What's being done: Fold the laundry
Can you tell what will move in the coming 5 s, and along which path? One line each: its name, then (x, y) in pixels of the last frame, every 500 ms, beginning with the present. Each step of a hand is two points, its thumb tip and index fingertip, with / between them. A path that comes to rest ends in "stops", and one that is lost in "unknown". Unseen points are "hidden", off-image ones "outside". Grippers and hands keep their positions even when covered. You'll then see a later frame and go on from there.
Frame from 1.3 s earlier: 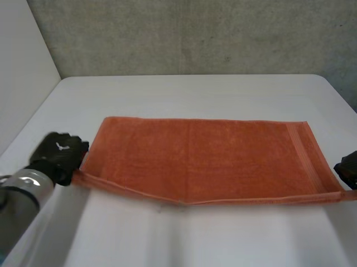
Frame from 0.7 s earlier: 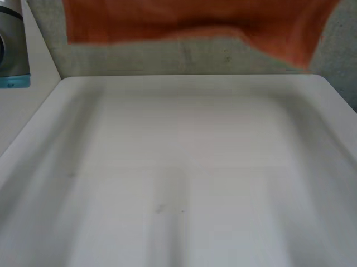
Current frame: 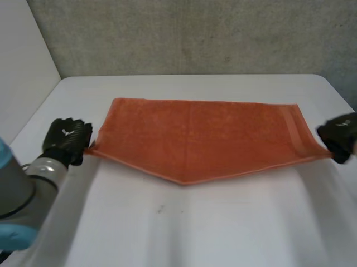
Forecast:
orange towel: (206, 139) (214, 145) (216, 146) (215, 149) (215, 149) (219, 150) (271, 157) (245, 157) (218, 156) (207, 156) (199, 156)
left hand: (85, 154)/(89, 144) (93, 137)/(99, 128) (108, 116)/(115, 104) (113, 115)/(130, 73) (108, 150)/(113, 95) (107, 153)/(111, 98) (110, 156)/(115, 101) (141, 147)/(151, 92) (173, 138)/(187, 82) (176, 144)/(190, 90) (175, 153)/(189, 99)
right hand: (337, 159)/(329, 150) (342, 153)/(332, 141) (327, 129)/(320, 115) (325, 121)/(326, 75) (334, 173)/(326, 141) (332, 179)/(325, 160) outside outside (251, 176)/(239, 132) (236, 172)/(225, 129) (219, 168)/(209, 125)

